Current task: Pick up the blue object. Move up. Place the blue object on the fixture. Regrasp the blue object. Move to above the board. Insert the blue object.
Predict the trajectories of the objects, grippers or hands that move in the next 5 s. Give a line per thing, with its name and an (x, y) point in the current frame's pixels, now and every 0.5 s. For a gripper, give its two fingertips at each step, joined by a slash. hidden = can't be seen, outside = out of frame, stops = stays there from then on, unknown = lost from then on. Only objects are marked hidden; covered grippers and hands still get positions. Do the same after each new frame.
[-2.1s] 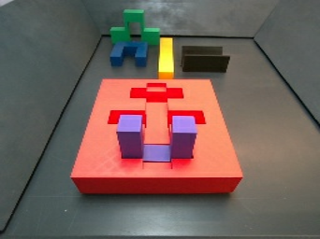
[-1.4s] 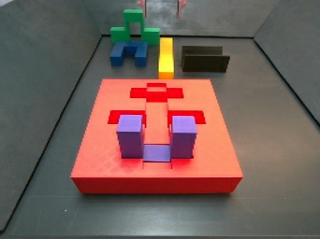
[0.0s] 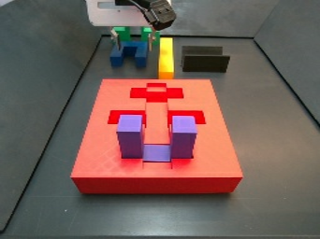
blue U-shaped block: (129, 53) (129, 53) (129, 53) (128, 53) (127, 53) (126, 53) (126, 54) (126, 54) (125, 48) (126, 35) (139, 25)
gripper: (149, 49)/(120, 49) (153, 50)/(124, 50) (154, 53)/(125, 53) (153, 58)/(125, 58) (152, 60)/(124, 60) (143, 61)/(131, 61) (145, 62)/(132, 62) (144, 63)/(132, 63) (144, 61)/(131, 61) (143, 44)/(130, 44) (161, 28)/(146, 28)

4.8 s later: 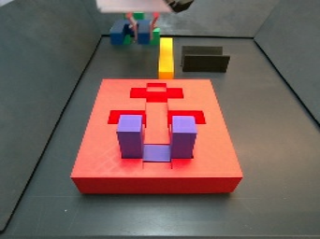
blue U-shaped block: (131, 31) (150, 16) (165, 17) (177, 20) (188, 28) (199, 38) (207, 45) (209, 48) stops
gripper: (152, 37)/(138, 37) (173, 19)/(158, 20) (188, 18)/(172, 19) (200, 20)/(184, 21) (211, 24)/(195, 25) (222, 35)/(207, 36) (229, 43)/(214, 44) (233, 46)/(218, 47) (239, 45)/(212, 48) (241, 45)/(209, 47) (243, 47)/(212, 48)

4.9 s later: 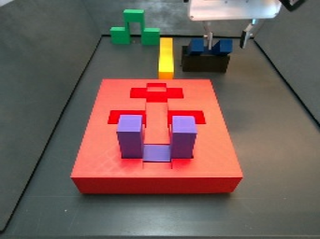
gripper: (242, 46)/(211, 48) (246, 44)/(214, 46) (247, 40)/(214, 39) (244, 43)/(212, 39) (247, 47)/(215, 41) (251, 42)/(218, 41) (244, 50)/(212, 48) (242, 52)/(211, 50) (235, 52)/(216, 50) (233, 50)/(219, 49) (233, 49)/(219, 48)

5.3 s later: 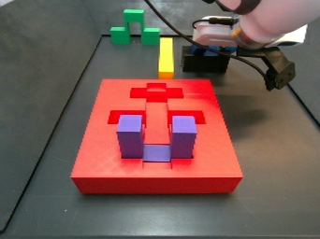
blue U-shaped block: (213, 47) (213, 40) hidden hidden hidden hidden hidden (149, 2) (170, 13) (170, 28) (165, 39)
gripper: (234, 50)/(220, 49) (239, 30)/(224, 29) outside outside outside outside outside outside outside (205, 19)/(181, 20) (199, 30)/(176, 32)

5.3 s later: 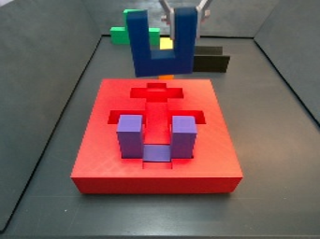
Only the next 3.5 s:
blue U-shaped block: (162, 45) (162, 58) (160, 61) (159, 64) (157, 68) (153, 70) (153, 73) (157, 75)
gripper: (195, 35)/(172, 37) (193, 51)/(171, 52) (192, 53)/(170, 54) (190, 57)/(169, 58) (188, 61)/(167, 61) (180, 65)/(160, 65) (185, 65)/(164, 65) (186, 74)/(166, 73)

